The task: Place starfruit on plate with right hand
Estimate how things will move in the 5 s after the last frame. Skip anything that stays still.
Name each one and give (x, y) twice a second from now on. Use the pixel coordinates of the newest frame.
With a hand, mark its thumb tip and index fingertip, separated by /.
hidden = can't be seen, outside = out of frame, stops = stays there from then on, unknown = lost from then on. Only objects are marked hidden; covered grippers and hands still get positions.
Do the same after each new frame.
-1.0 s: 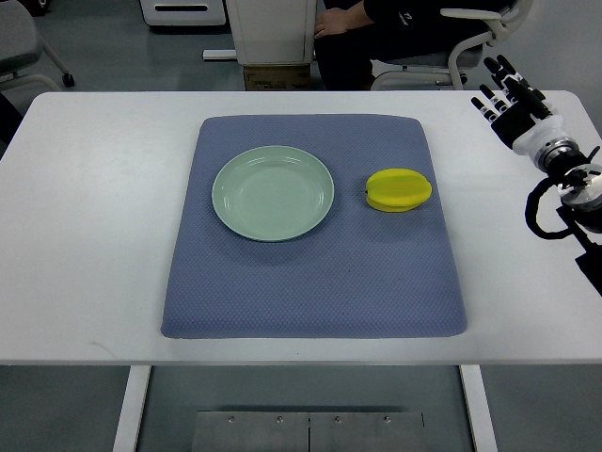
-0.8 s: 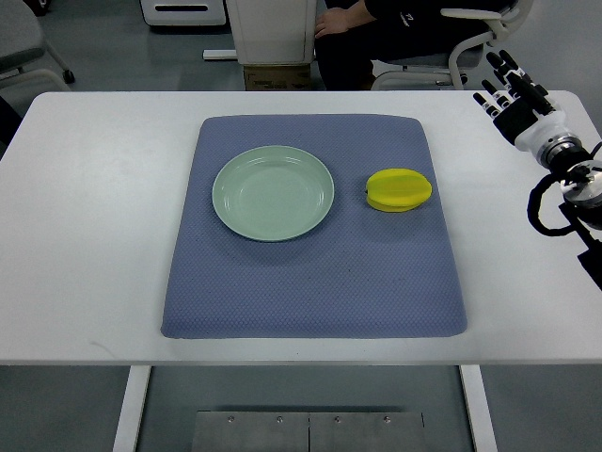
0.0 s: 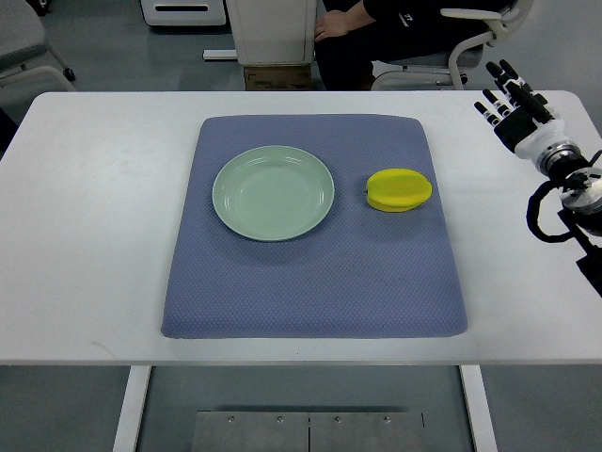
yellow starfruit: (399, 190) (399, 190) (399, 190) (399, 190) (399, 190) (399, 190) (399, 190) (398, 191) (398, 192) (396, 187) (389, 169)
five-fingered robot hand: (509, 85)/(502, 61) (518, 98)/(514, 77) (519, 108)/(517, 87) (490, 114)/(485, 79) (463, 145)/(447, 94) (429, 186)/(419, 123) (401, 210)/(395, 142) (388, 214)/(384, 151) (391, 210)/(384, 163) (386, 199)/(378, 163) (378, 180)/(373, 143)

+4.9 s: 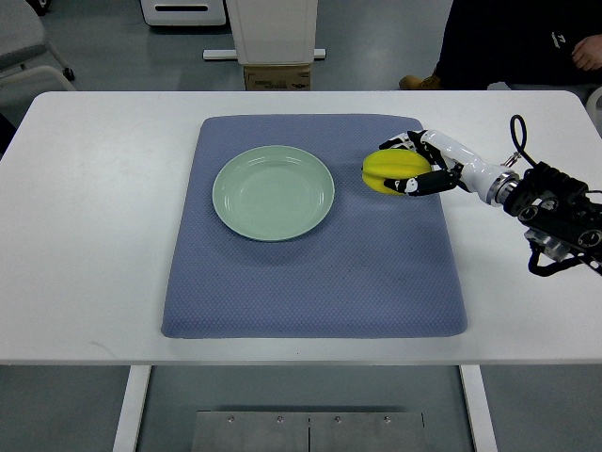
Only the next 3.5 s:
yellow starfruit: (396, 171) (353, 155) (313, 152) (293, 163) (291, 169) stops
five-fingered robot hand: (385, 183)/(380, 146) (342, 167)/(336, 128) (303, 164)/(296, 125) (287, 177)/(283, 131) (294, 185)/(297, 121) (329, 164)/(333, 102) (379, 129)/(383, 76) (418, 102)/(420, 57)

